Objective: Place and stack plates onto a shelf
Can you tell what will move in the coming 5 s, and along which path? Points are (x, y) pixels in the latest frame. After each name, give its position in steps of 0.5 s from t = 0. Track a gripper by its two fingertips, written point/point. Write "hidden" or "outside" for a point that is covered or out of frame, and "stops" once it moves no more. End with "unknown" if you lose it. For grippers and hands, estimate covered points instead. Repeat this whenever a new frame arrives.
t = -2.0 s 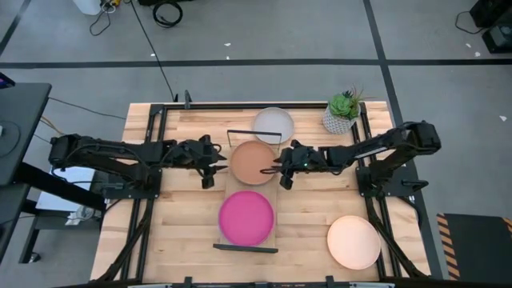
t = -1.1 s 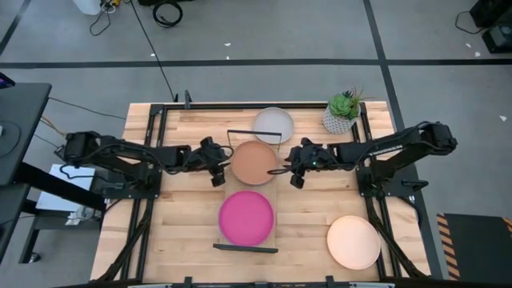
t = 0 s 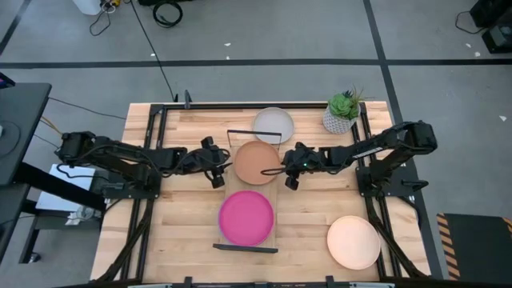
gray plate: (273, 126) (273, 126) (273, 126) (273, 126) (273, 126) (273, 126) (273, 126) (273, 126) (286, 133) (298, 140) (298, 140)
robot's left gripper: (230, 157)/(232, 163) (226, 173)/(227, 179) (221, 181)/(221, 187) (215, 164)/(216, 170) (223, 159)/(224, 165) (223, 157)/(225, 163) (220, 166)/(220, 173) (213, 170)/(213, 177) (212, 171)/(212, 178) (212, 172)/(212, 179) (209, 175)/(209, 182)
robot's right gripper: (280, 169)/(281, 164) (283, 160)/(284, 155) (284, 162)/(285, 158) (290, 164)/(291, 159) (299, 149)/(300, 145) (291, 146)/(292, 140) (286, 144)/(286, 137) (283, 145)/(283, 139) (294, 157)/(293, 151) (302, 167)/(301, 160) (304, 168)/(303, 163)

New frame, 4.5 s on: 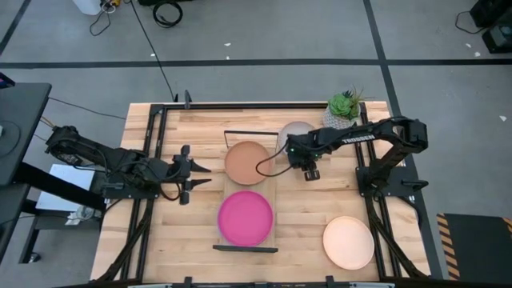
gray plate: (298, 140) (298, 140) (298, 140) (298, 140) (300, 141) (288, 151) (272, 164) (256, 170) (245, 165) (248, 162) (248, 162)
robot's right gripper: (302, 167)/(301, 160) (304, 168)/(303, 163) (304, 162)/(303, 158) (304, 162)/(303, 155) (306, 161)/(306, 159) (311, 168)/(311, 168) (298, 184)/(298, 184) (267, 192)/(267, 192) (260, 184)/(259, 182) (262, 177)/(261, 174) (288, 191)/(288, 189)

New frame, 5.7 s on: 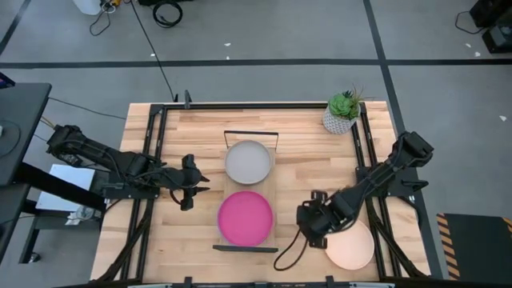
pale peach plate: (349, 242) (349, 242) (335, 225) (322, 208) (296, 189) (260, 176) (246, 163) (246, 161) (246, 161) stops
robot's left gripper: (210, 182)/(210, 188) (210, 182)/(210, 188) (210, 182)/(210, 188) (210, 181)/(210, 188) (211, 181)/(211, 188) (211, 180)/(211, 187) (211, 179)/(212, 186) (211, 169)/(213, 175) (215, 163)/(217, 169) (221, 161)/(223, 167) (225, 163)/(227, 168)
robot's right gripper: (309, 227)/(309, 218) (323, 250)/(327, 242) (324, 252)/(328, 245) (323, 243)/(323, 243) (307, 212)/(306, 212) (283, 188)/(282, 188) (265, 175)/(264, 174) (272, 173)/(269, 169) (265, 172)/(264, 168) (273, 167)/(272, 164) (289, 176)/(289, 172)

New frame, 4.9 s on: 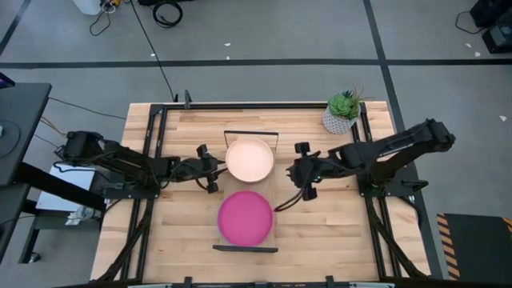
robot's left gripper: (225, 163)/(227, 169) (226, 159)/(228, 165) (226, 160)/(227, 166) (228, 159)/(229, 165) (227, 164)/(228, 170) (215, 165)/(215, 170) (206, 163)/(207, 168) (201, 163)/(202, 168) (199, 170)/(199, 173) (198, 177)/(198, 179) (198, 177)/(198, 178)
robot's right gripper: (287, 174)/(286, 170) (296, 181)/(296, 178) (296, 186)/(296, 182) (295, 185)/(295, 182) (299, 187)/(299, 184) (305, 182)/(305, 178) (314, 173)/(314, 171) (318, 166)/(318, 164) (322, 161)/(322, 159) stops

